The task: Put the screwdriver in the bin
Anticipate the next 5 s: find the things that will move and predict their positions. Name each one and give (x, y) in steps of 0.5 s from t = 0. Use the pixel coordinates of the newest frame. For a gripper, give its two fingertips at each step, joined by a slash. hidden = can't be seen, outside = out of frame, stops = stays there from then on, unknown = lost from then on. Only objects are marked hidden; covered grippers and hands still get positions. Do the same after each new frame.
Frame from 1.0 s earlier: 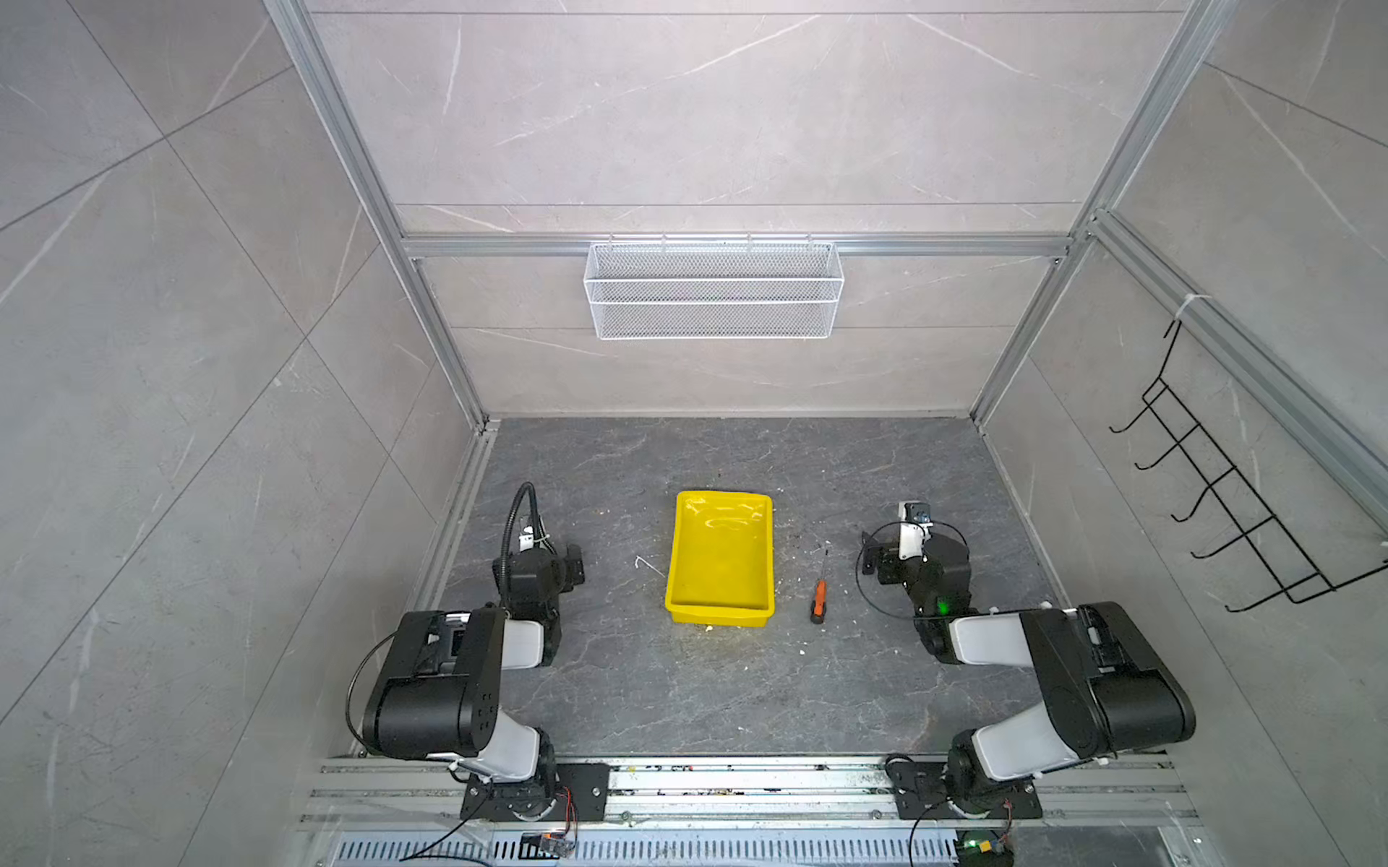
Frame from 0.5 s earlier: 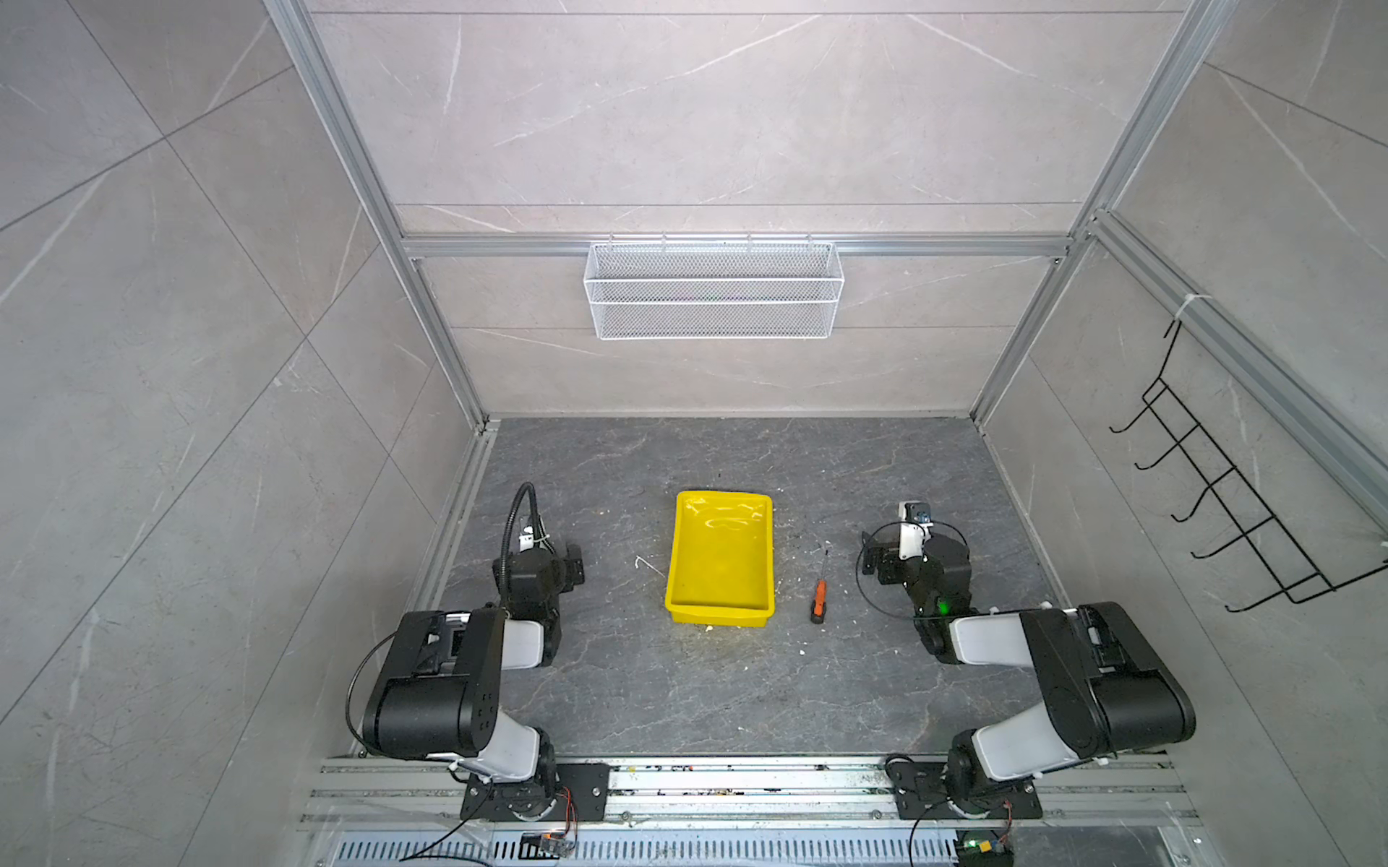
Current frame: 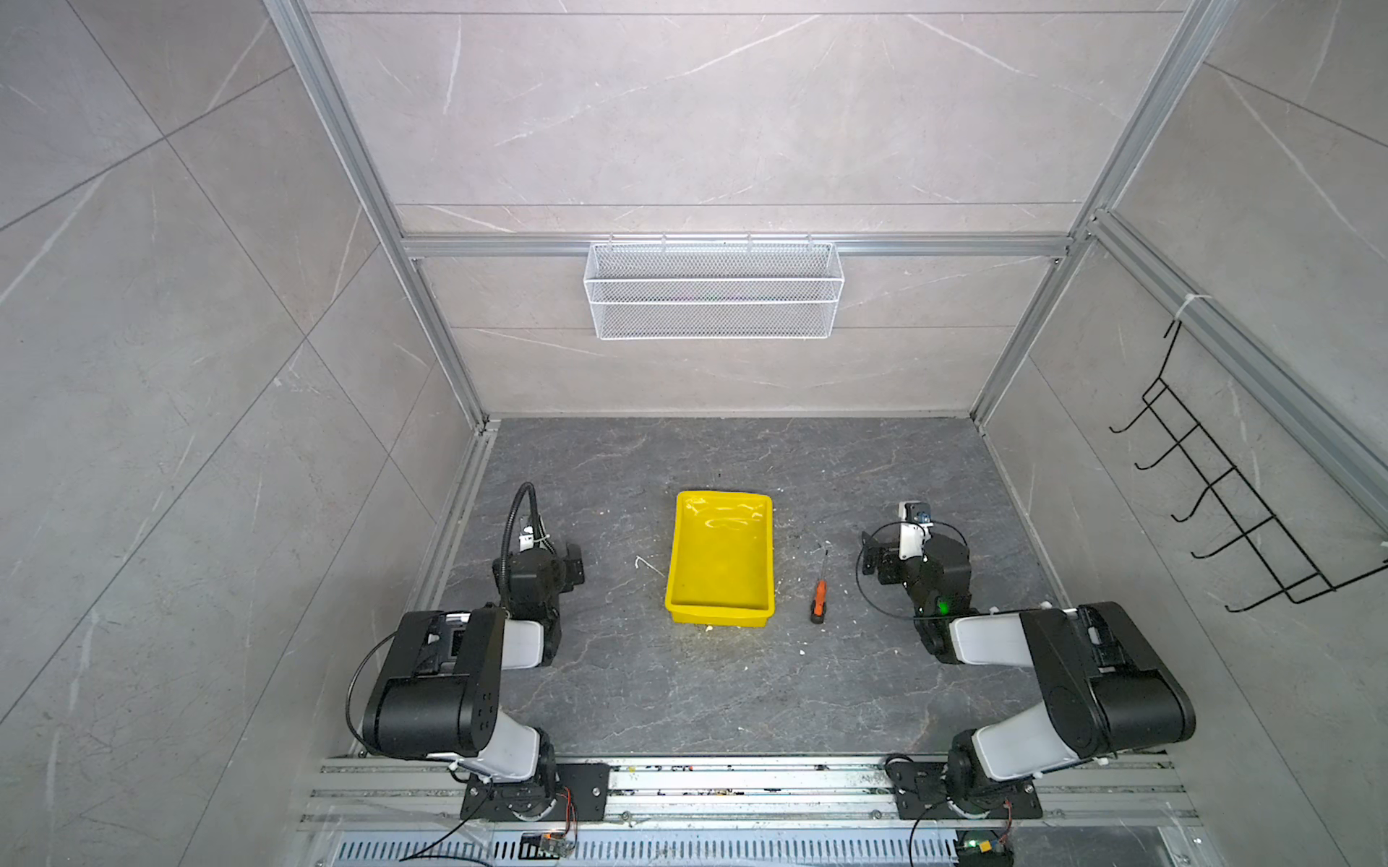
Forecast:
orange-handled screwdriver: (820, 590) (820, 590) (820, 590) (820, 590) (820, 590) hidden hidden hidden hidden hidden (703, 574)
left gripper: (514, 544)/(573, 544) (520, 548)/(581, 548) (542, 477)/(609, 475) (594, 516)/(633, 512) (581, 531)/(614, 542) stops
right gripper: (865, 533)/(926, 533) (865, 522)/(928, 522) (898, 499)/(969, 501) (852, 594)/(876, 574) (815, 592)/(841, 581) (811, 601)/(828, 596) (814, 600)/(828, 596) (779, 589)/(792, 586) (683, 572)/(696, 572) (684, 577)/(697, 577) (687, 580)/(709, 579)

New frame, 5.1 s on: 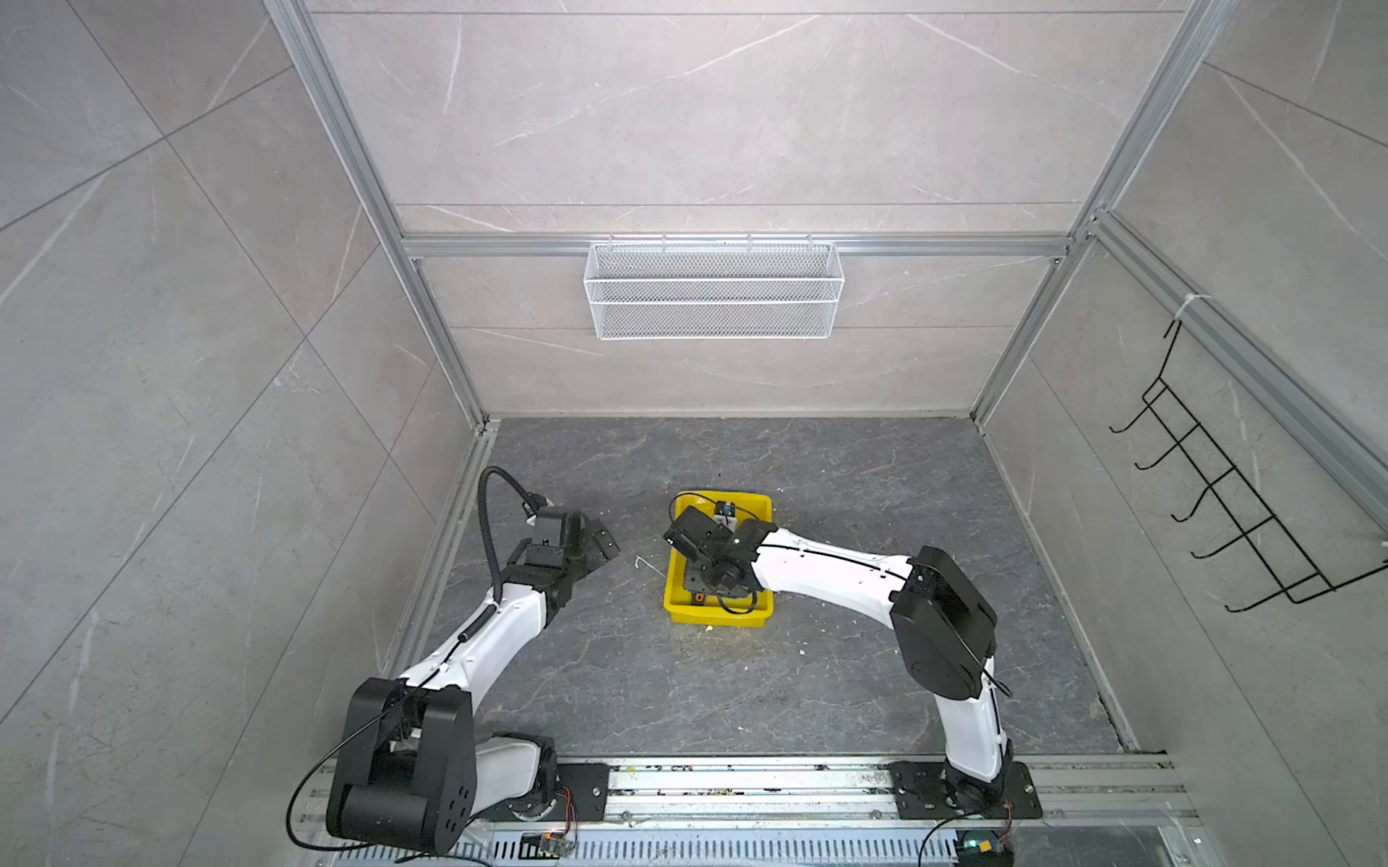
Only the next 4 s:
left gripper: (581, 538)/(616, 551) (581, 538)/(616, 551) (581, 538)/(616, 552) (580, 536)/(616, 550) (579, 533)/(616, 546) (540, 520)/(596, 520) (534, 559)/(593, 559) (527, 540)/(587, 540) (516, 542)/(575, 542)
right gripper: (687, 581)/(711, 579) (785, 569)/(809, 560) (850, 551)/(897, 546) (875, 537)/(934, 537) (887, 529)/(941, 529) (867, 546)/(926, 546) (867, 533)/(926, 533) stops

